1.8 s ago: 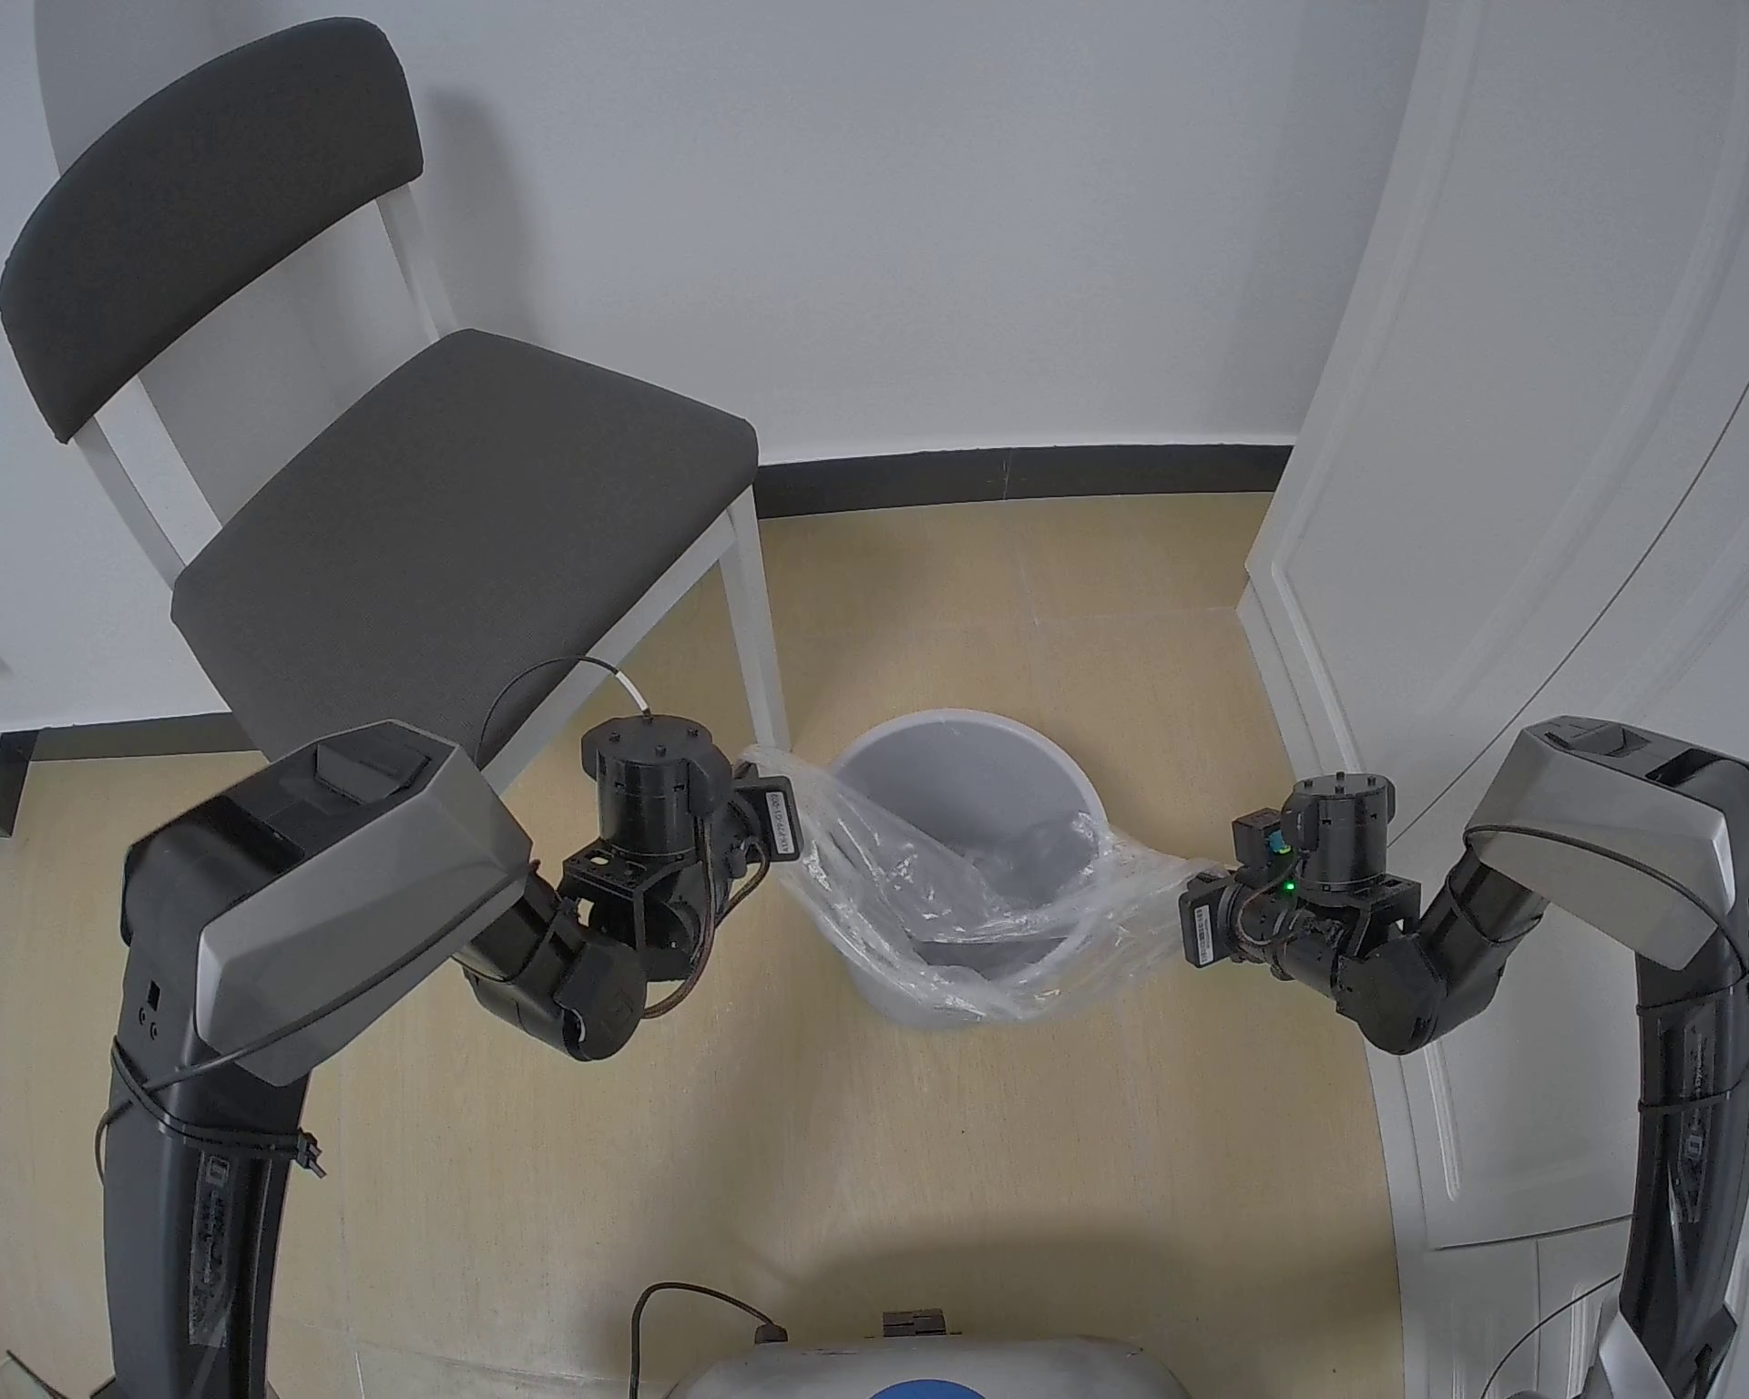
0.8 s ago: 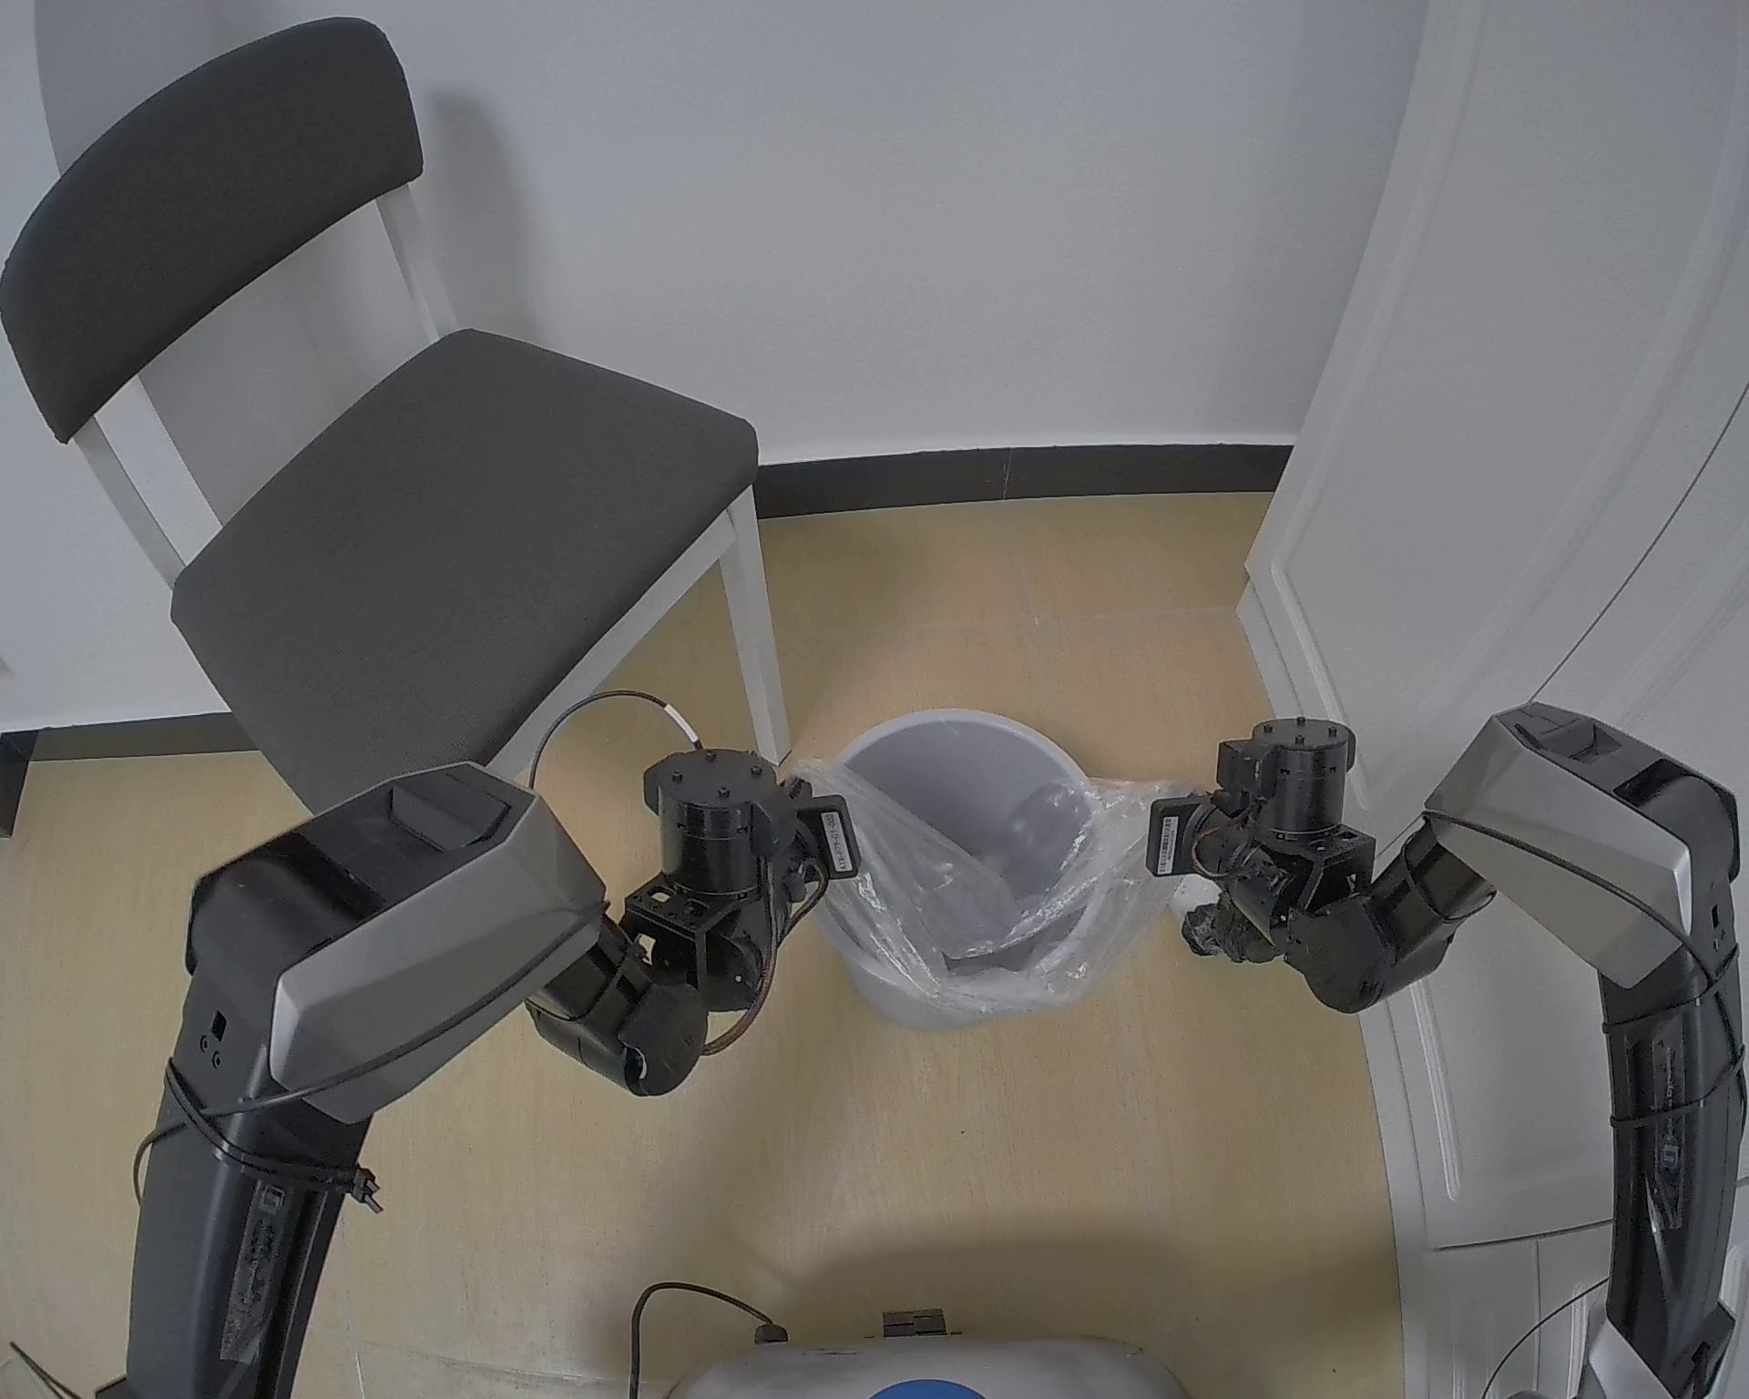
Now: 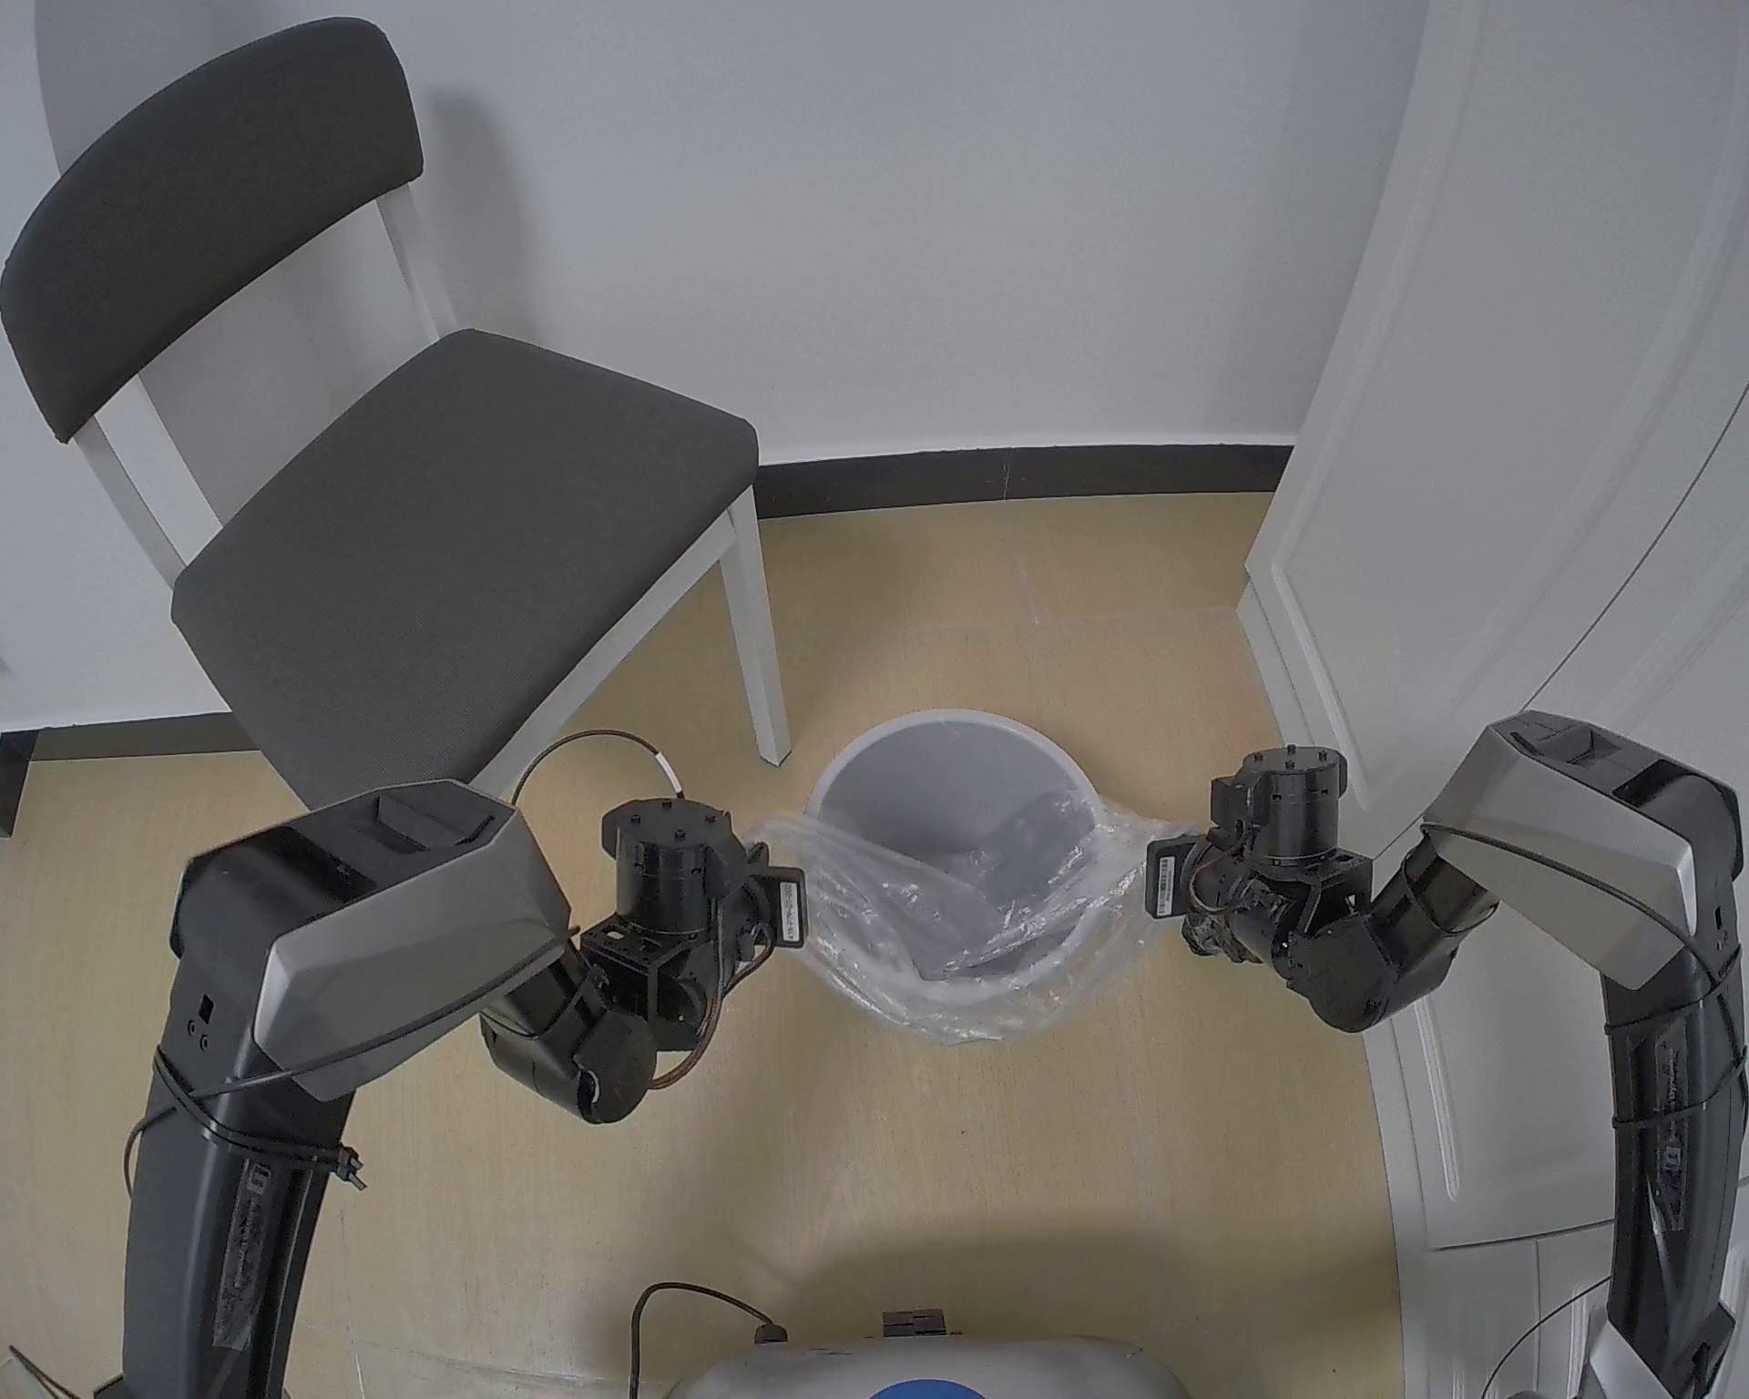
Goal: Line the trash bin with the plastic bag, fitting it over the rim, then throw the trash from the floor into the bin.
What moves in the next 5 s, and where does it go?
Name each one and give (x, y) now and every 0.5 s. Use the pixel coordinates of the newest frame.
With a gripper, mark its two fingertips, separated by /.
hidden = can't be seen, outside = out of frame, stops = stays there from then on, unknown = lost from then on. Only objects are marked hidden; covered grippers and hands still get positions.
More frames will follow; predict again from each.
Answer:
robot's left gripper: (752, 853)/(759, 853) (751, 876)/(758, 877) (705, 856)/(711, 858) (702, 818)/(708, 819) (711, 806)/(718, 808) (710, 789)/(716, 790) (713, 787)/(720, 789) (714, 781)/(721, 782) (702, 793)/(709, 794) (703, 795)/(709, 797) (730, 825)/(737, 827)
robot's right gripper: (1174, 840)/(1179, 839) (1169, 913)/(1175, 911) (1169, 985)/(1174, 982) (1173, 967)/(1178, 963) (1187, 936)/(1191, 933) (1182, 941)/(1201, 931) (1147, 969)/(1247, 906) (1163, 985)/(1239, 909) (1235, 967)/(1296, 895) (1234, 962)/(1296, 891) (1182, 912)/(1260, 840)

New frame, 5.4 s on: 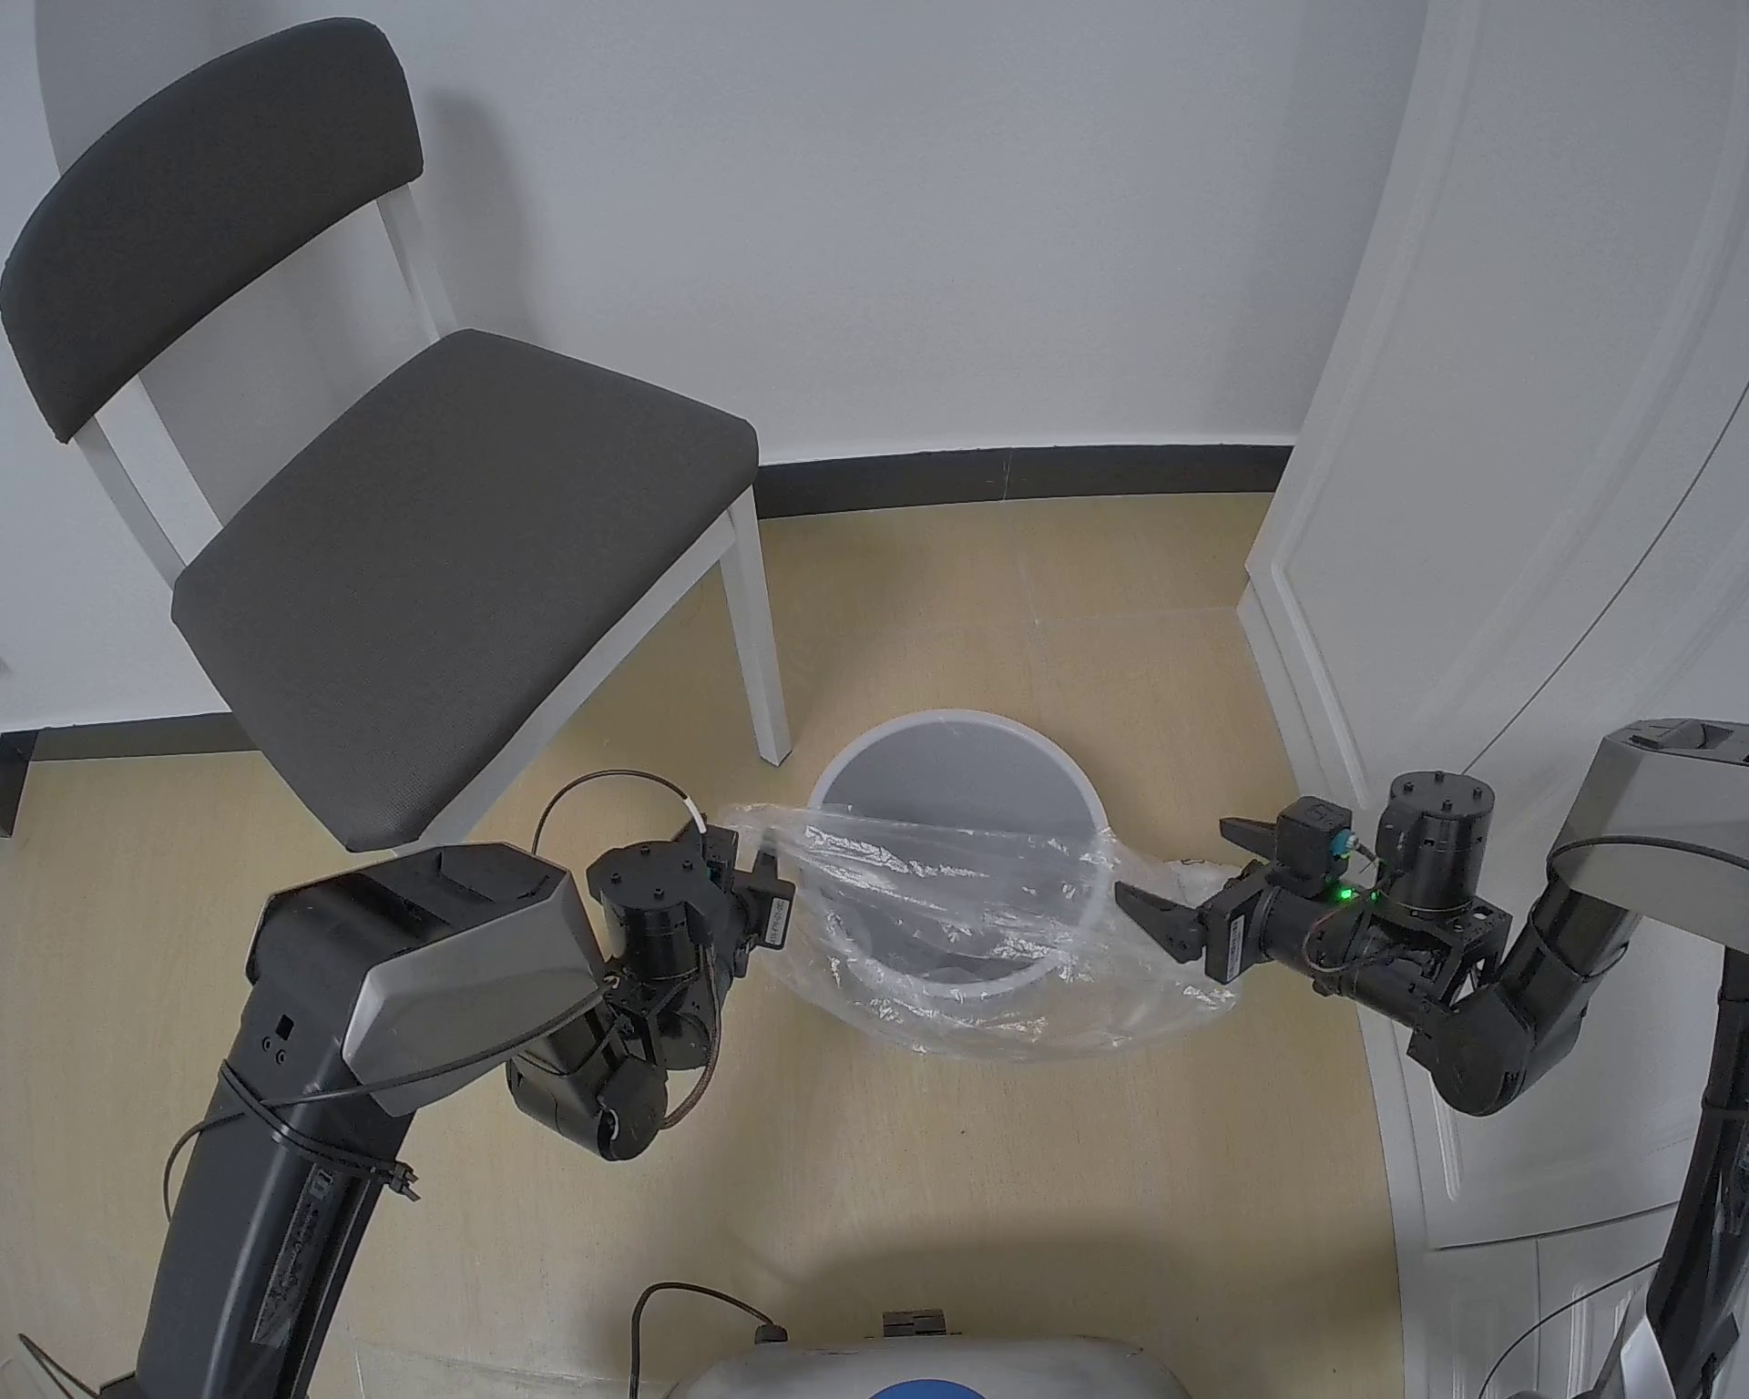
clear plastic bag: (976, 932) (968, 929) (961, 927) (958, 926) (958, 926) (957, 926) (957, 924) (959, 885) (976, 853) stops
robot's left gripper: (702, 823)/(765, 838) (691, 831)/(813, 873) (660, 789)/(787, 828) (645, 692)/(787, 748) (555, 616)/(703, 671) (539, 611)/(686, 664) (543, 615)/(690, 668) (544, 617)/(691, 671) (558, 636)/(701, 694) (565, 649)/(706, 708) (566, 652)/(707, 712)
robot's right gripper: (1125, 891)/(1223, 830) (1039, 920)/(1139, 829) (1000, 922)/(1091, 803) (988, 957)/(1058, 827) (936, 960)/(1003, 837) (950, 921)/(1018, 805) (964, 878)/(1027, 780) (994, 742)/(999, 737) (1043, 675)/(1047, 671) (1100, 667)/(1104, 664) (1084, 683)/(1126, 650)

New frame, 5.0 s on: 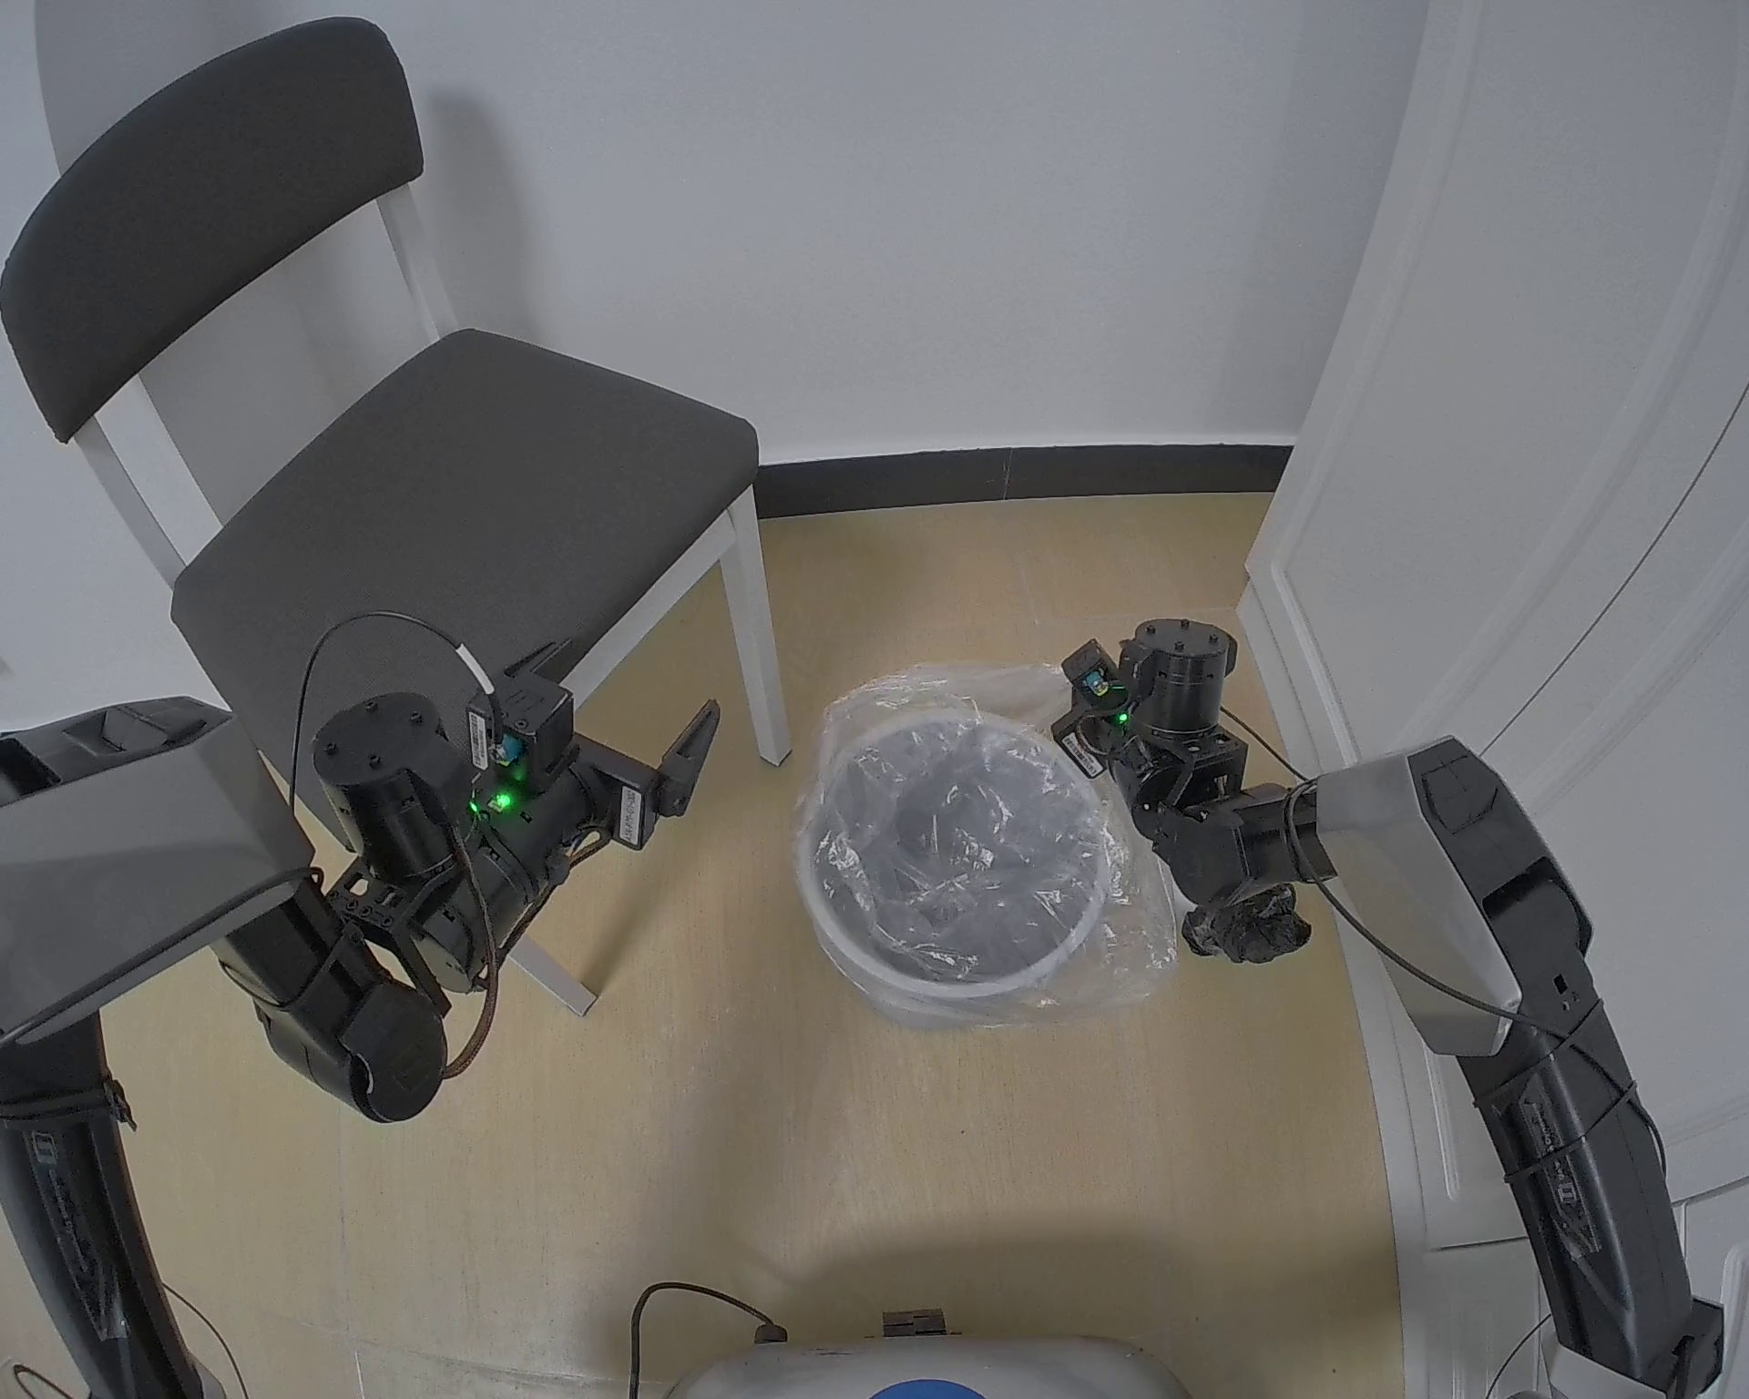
clear plastic bag: (984, 850) (978, 847) (978, 849) (977, 850) (976, 850) (975, 852) (974, 856) (976, 850) (976, 850) (954, 872) (954, 873)
robot's left gripper: (566, 652)/(707, 712) (575, 660)/(714, 720) (631, 685)/(770, 740) (703, 708)/(840, 734) (701, 759)/(831, 780) (660, 748)/(786, 762) (643, 734)/(767, 736) (647, 717)/(769, 711) (652, 727)/(773, 722) (650, 727)/(771, 722) (639, 718)/(759, 711)
robot's right gripper: (1084, 683)/(1126, 650) (1028, 683)/(1135, 629) (1052, 738)/(1167, 724) (1064, 715)/(1173, 746) (1061, 734)/(1164, 769) (1063, 722)/(1162, 761) (1071, 716)/(1162, 760) (1081, 693)/(1167, 742) (1083, 697)/(1166, 747) (1075, 768)/(1163, 810) (1087, 731)/(1175, 777)

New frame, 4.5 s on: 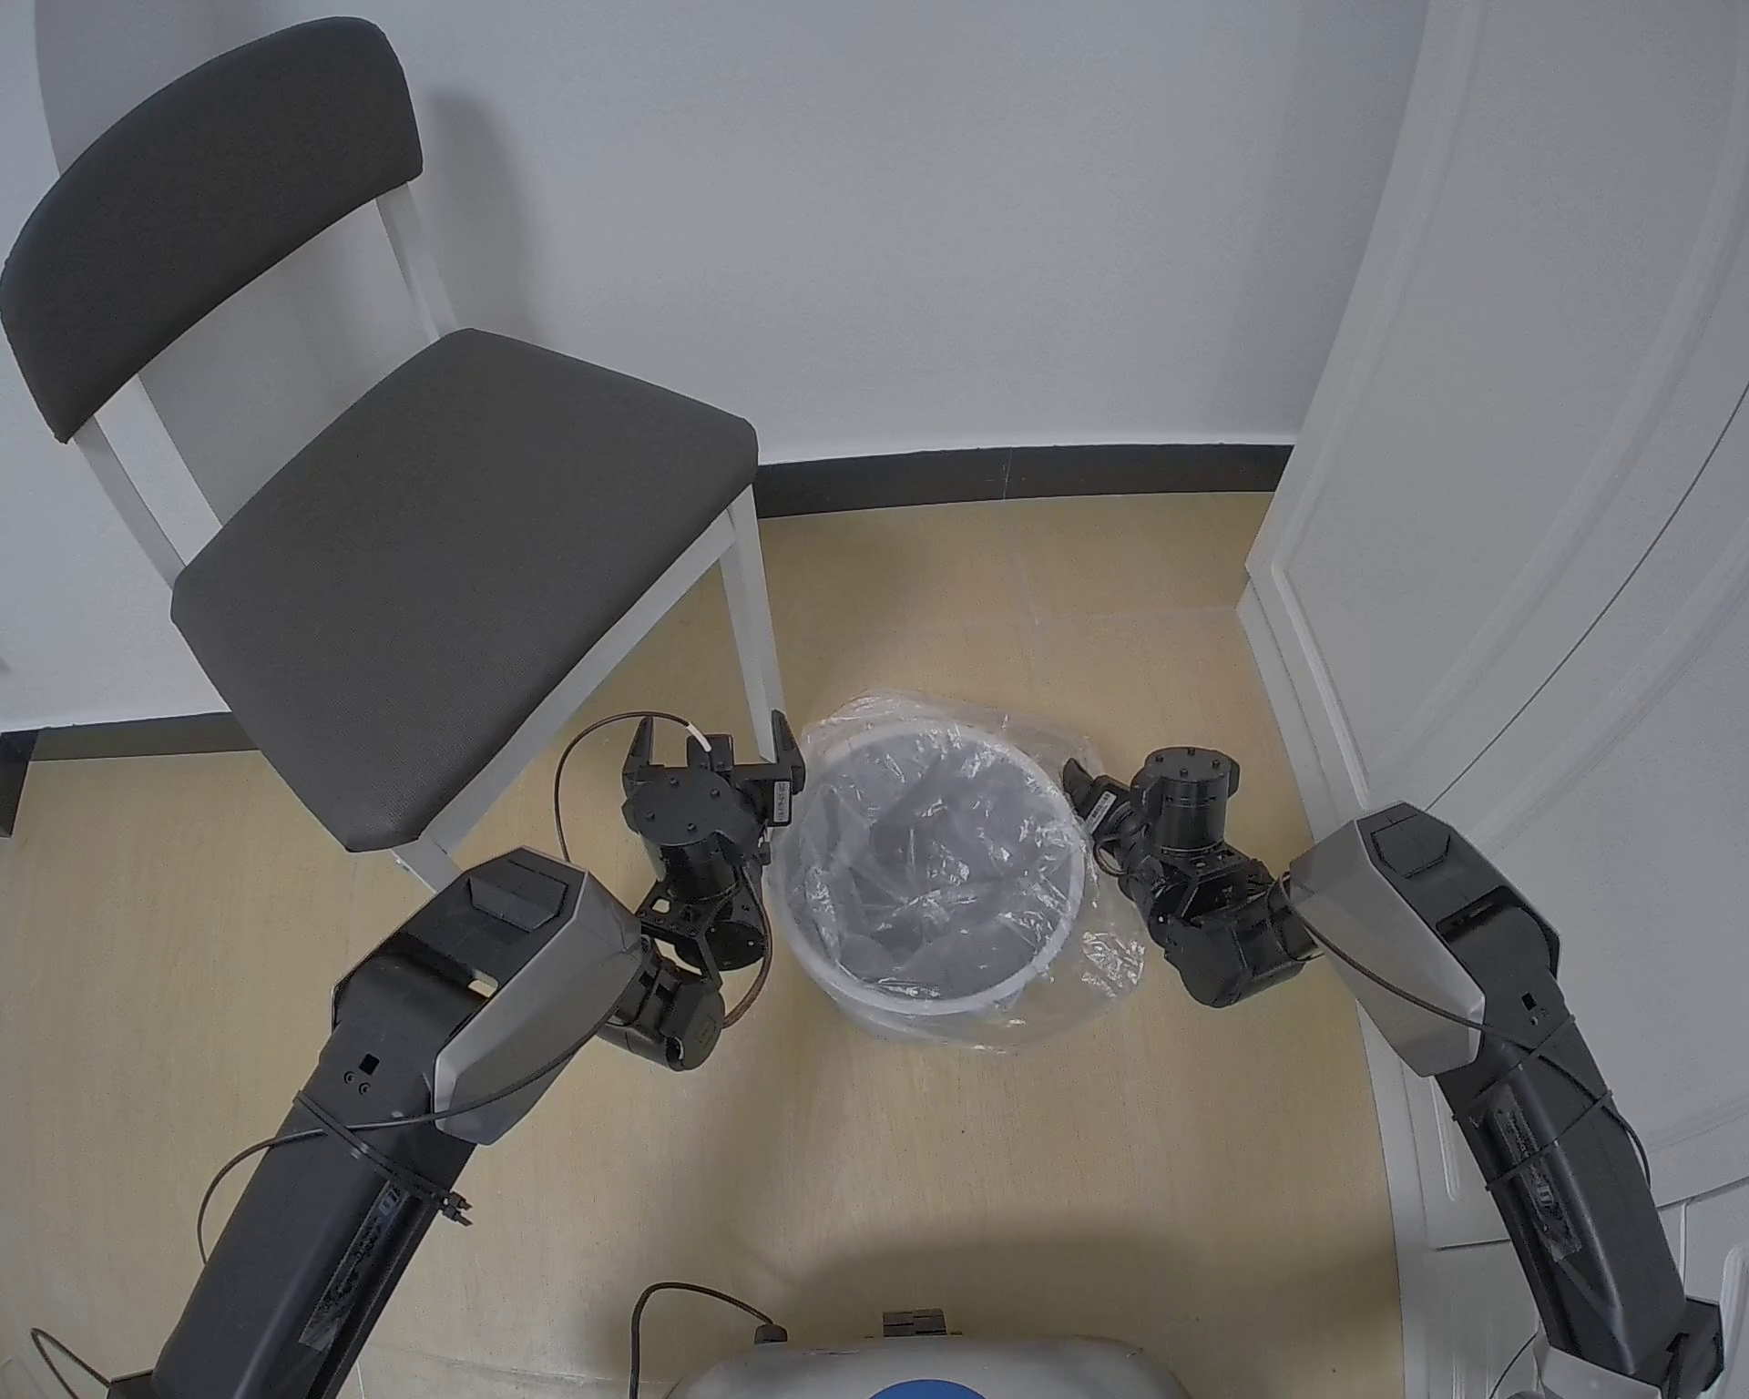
clear plastic bag: (954, 872) (954, 873) (954, 874) (954, 874) (954, 874) (954, 874) (949, 874) (948, 877) (944, 901) (946, 912) (947, 924)
robot's left gripper: (650, 727)/(771, 722) (639, 718)/(759, 711) (634, 718)/(756, 713) (643, 732)/(767, 733) (662, 768)/(780, 758) (672, 760)/(789, 745) (659, 781)/(772, 764) (653, 790)/(764, 772) (644, 804)/(755, 786) (640, 823)/(751, 808) (646, 842)/(758, 829)
robot's right gripper: (1075, 768)/(1163, 810) (1087, 731)/(1175, 777) (1082, 777)/(1179, 813) (1091, 756)/(1188, 798) (1085, 765)/(1181, 811) (1069, 761)/(1160, 813) (1072, 751)/(1158, 808) (1076, 741)/(1158, 801) (1070, 772)/(1152, 829) (1065, 789)/(1149, 845) (1058, 814)/(1145, 865)

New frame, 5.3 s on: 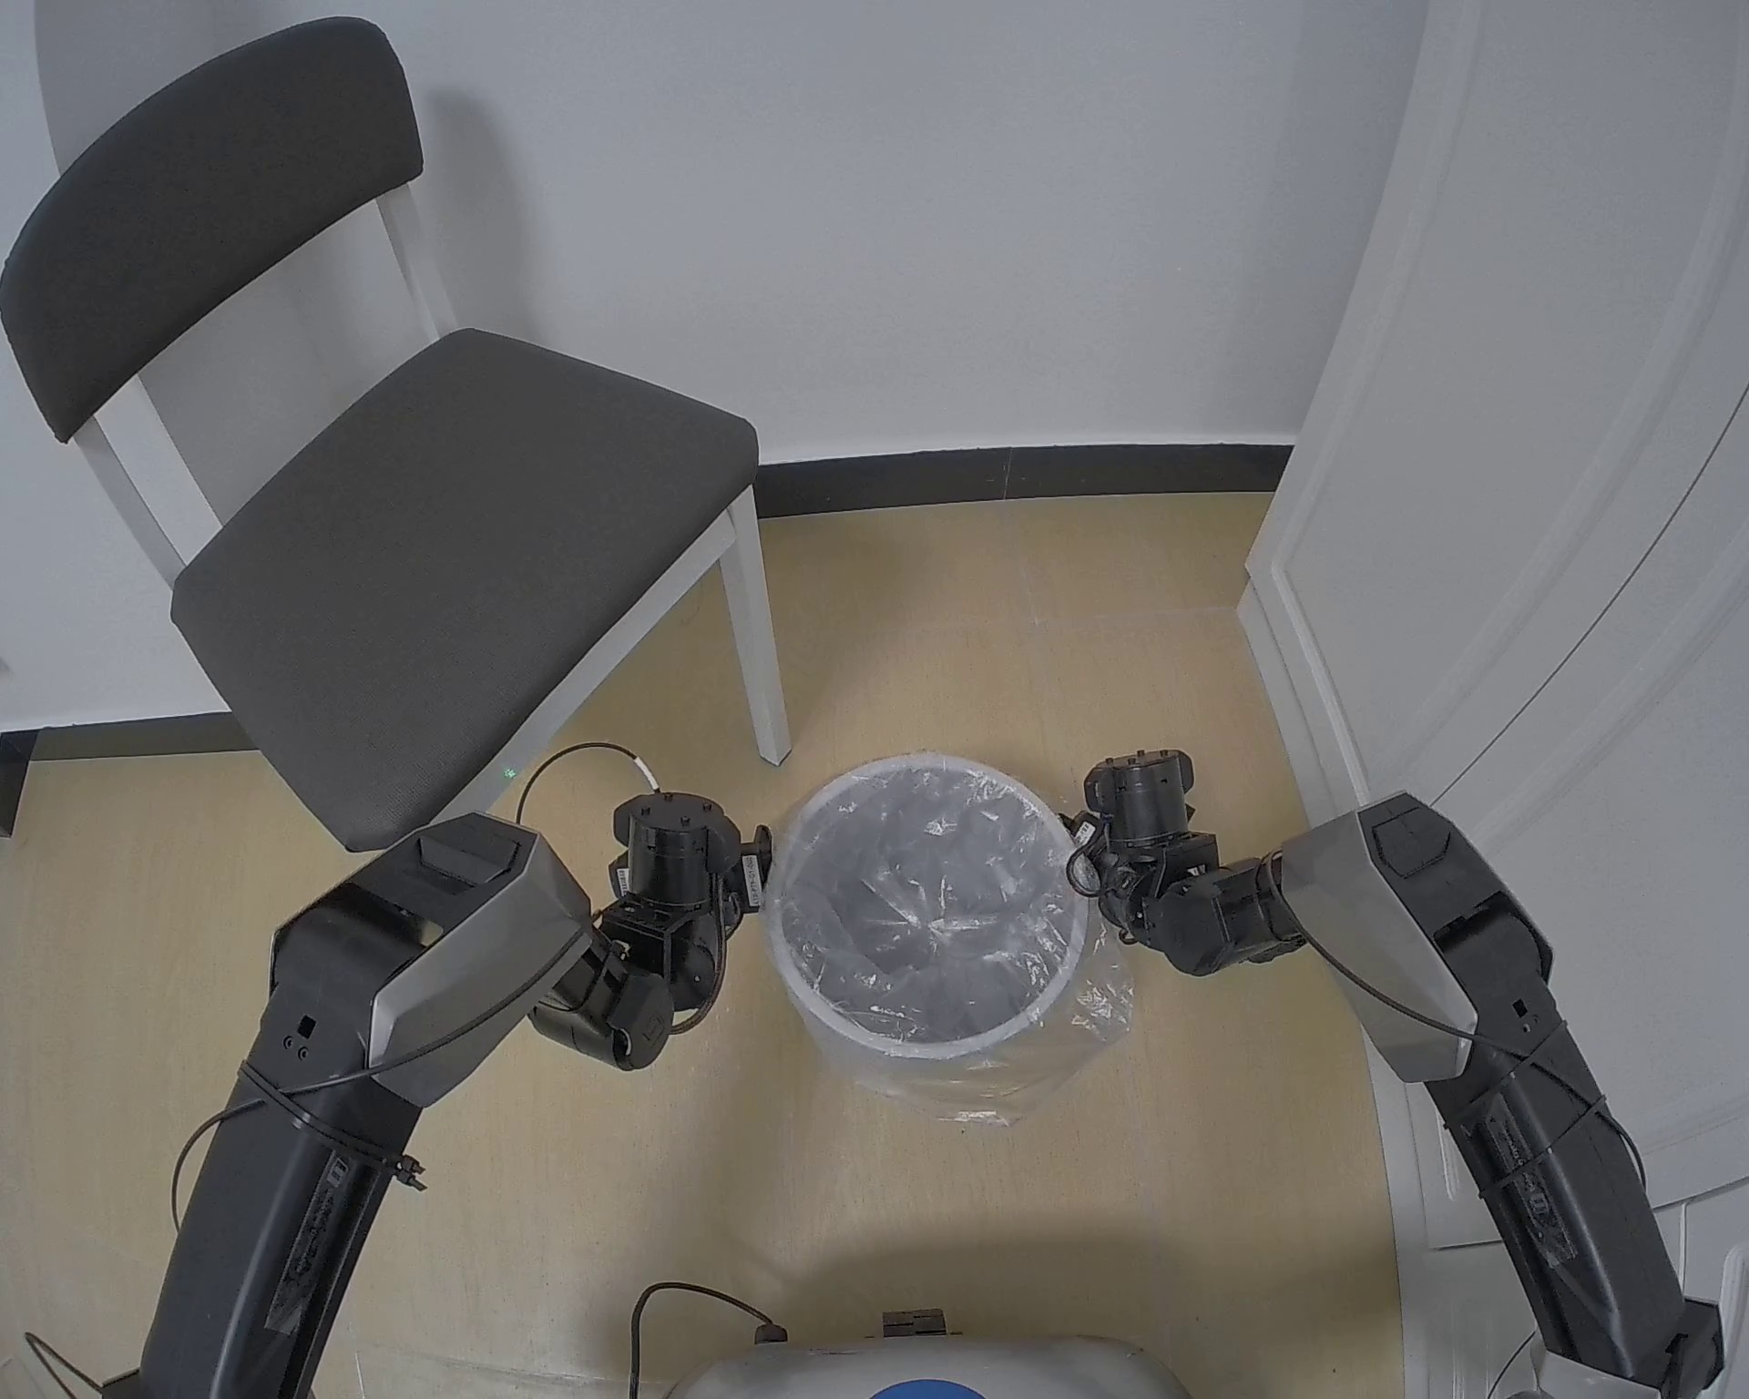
clear plastic bag: (946, 935) (940, 932) (942, 932) (943, 932) (940, 931) (921, 922) (906, 913) (912, 909) (913, 908) (905, 917) (905, 921)
robot's left gripper: (647, 848)/(759, 836) (631, 828)/(746, 819) (604, 812)/(725, 818) (606, 810)/(728, 817) (611, 801)/(735, 808) (619, 789)/(744, 801) (620, 784)/(747, 796) (620, 785)/(746, 798) (619, 785)/(746, 797) (619, 778)/(746, 792) (621, 792)/(747, 810)
robot's right gripper: (1058, 826)/(1145, 876) (1076, 802)/(1168, 850) (1129, 803)/(1235, 824) (1122, 938)/(1216, 907) (1102, 1010)/(1193, 974) (1048, 961)/(1145, 958) (1046, 953)/(1145, 953) (1097, 959)/(1197, 938) (1109, 888)/(1211, 881) (1048, 910)/(1149, 910) (1043, 926)/(1144, 928)

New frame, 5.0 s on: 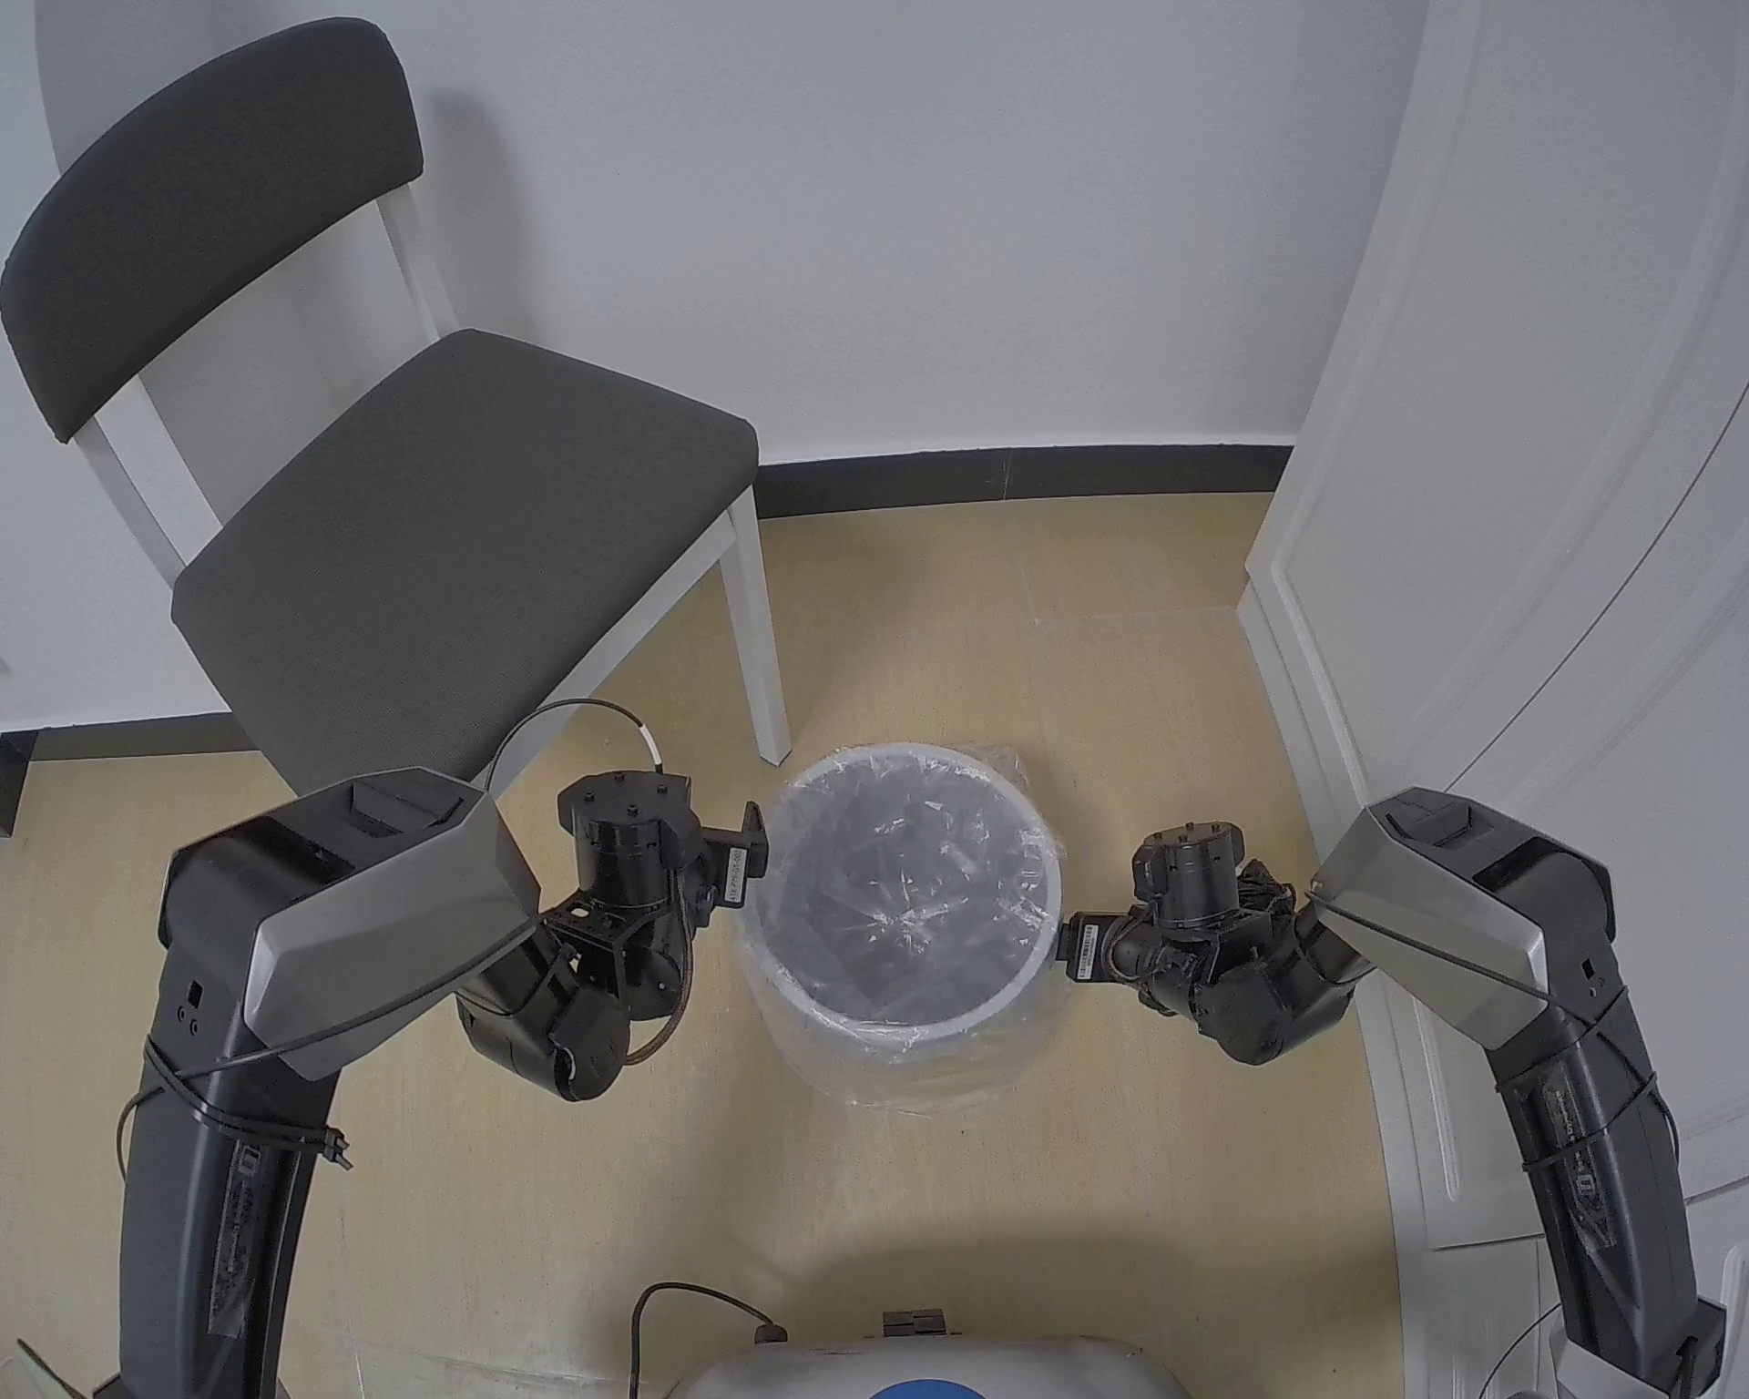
clear plastic bag: (905, 921) (905, 924) (908, 923) (913, 921) (913, 921) (913, 921) (913, 921) (916, 911) (921, 891) (926, 869) (921, 863)
light grey round trash bin: (902, 907) (902, 907) (902, 907) (902, 907) (902, 907) (902, 907) (902, 907) (908, 897) (913, 881) (913, 863) (910, 850)
robot's left gripper: (621, 795)/(746, 813) (633, 797)/(758, 832) (671, 831)/(789, 890) (717, 853)/(833, 928) (695, 920)/(799, 1005) (678, 981)/(770, 1072) (721, 983)/(812, 1067) (741, 954)/(830, 1031) (786, 959)/(803, 973) (782, 928)/(786, 932) (770, 894)/(774, 898)
robot's right gripper: (1043, 926)/(1144, 928) (1046, 938)/(1147, 938) (1054, 940)/(1156, 938) (1120, 883)/(1226, 872) (1257, 731)/(1369, 730) (1338, 780)/(1441, 816) (1304, 810)/(1398, 859) (1337, 763)/(1430, 817) (1372, 704)/(1468, 758) (1378, 697)/(1474, 753) (1364, 712)/(1460, 764)

